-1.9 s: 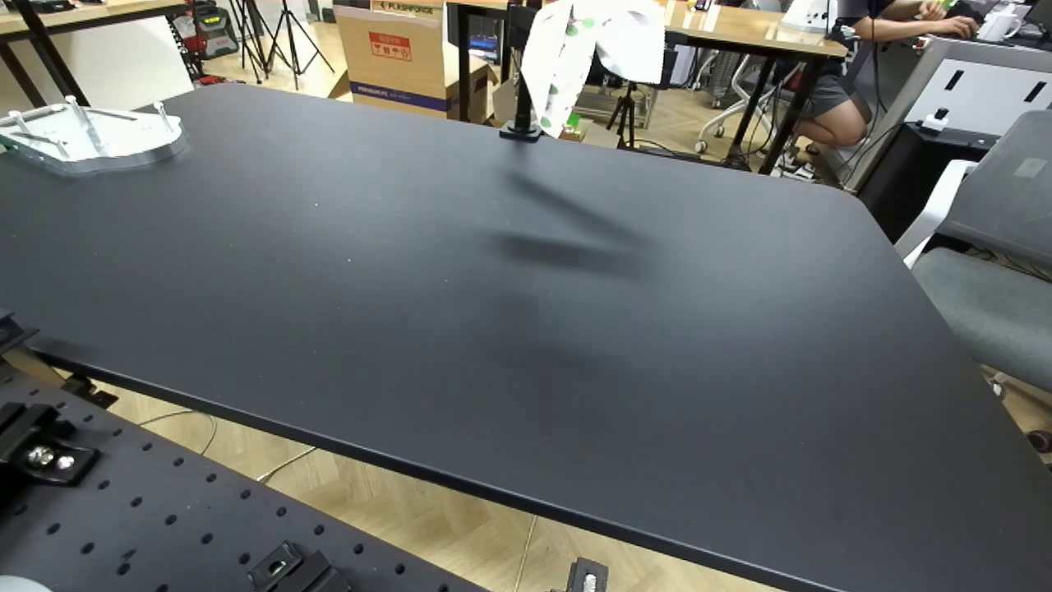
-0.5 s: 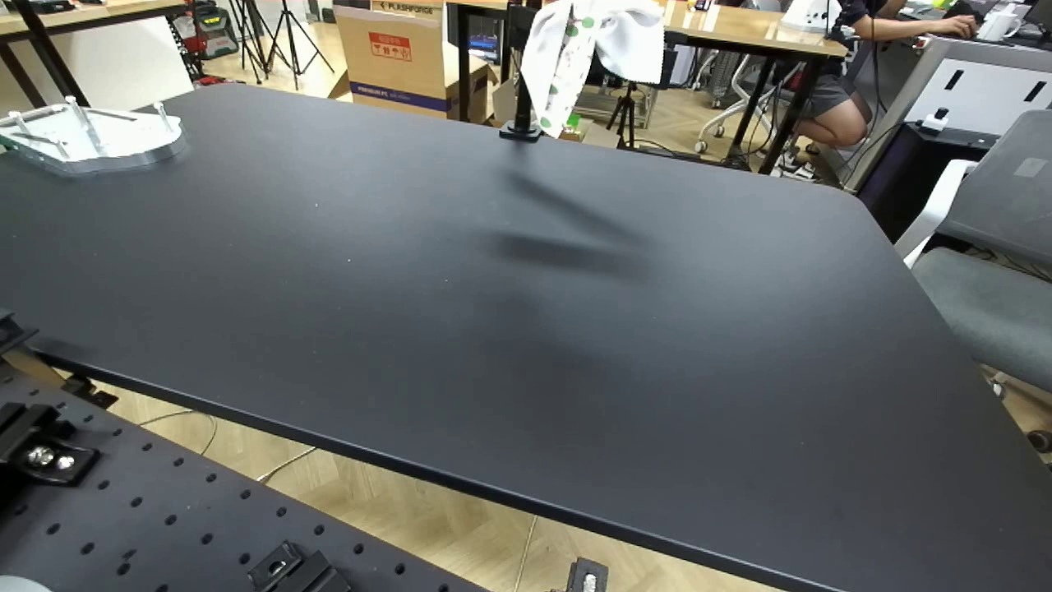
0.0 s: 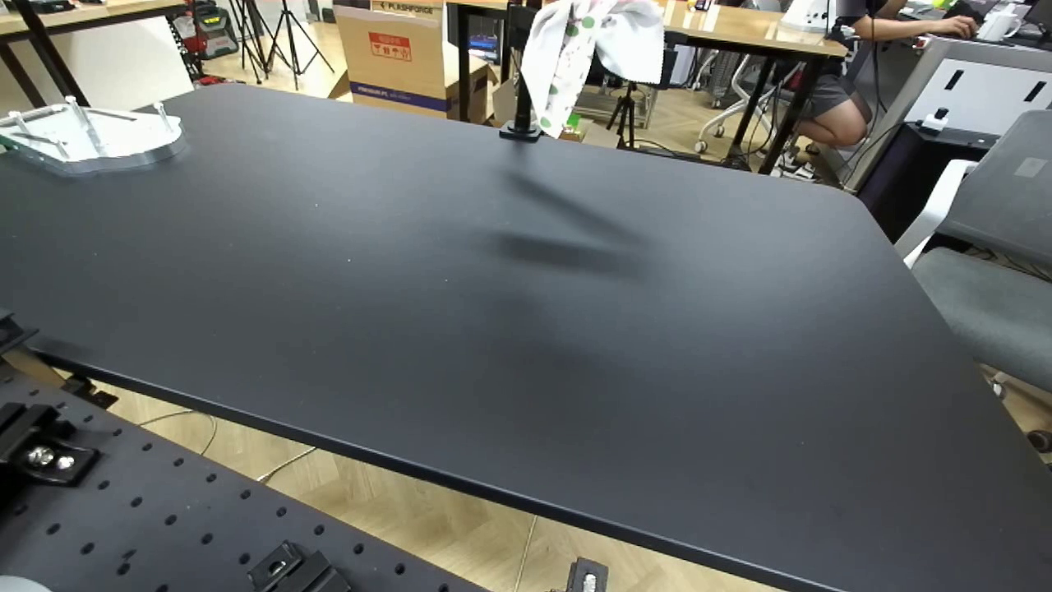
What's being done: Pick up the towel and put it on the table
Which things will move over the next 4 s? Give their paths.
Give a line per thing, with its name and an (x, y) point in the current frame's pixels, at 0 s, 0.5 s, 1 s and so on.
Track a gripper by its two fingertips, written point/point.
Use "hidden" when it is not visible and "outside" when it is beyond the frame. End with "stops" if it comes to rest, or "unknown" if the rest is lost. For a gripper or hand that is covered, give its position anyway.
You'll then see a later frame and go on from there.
white patterned towel: (588, 49) (588, 50) (585, 59) (576, 54) (540, 35) (448, 55) (421, 104) (429, 155) (424, 200)
black two-finger gripper: outside (604, 20)/(667, 17) (612, 28)/(638, 20) (608, 16)/(625, 13) outside outside (439, 46)/(455, 43) (442, 111)/(455, 106) (418, 147)/(453, 142)

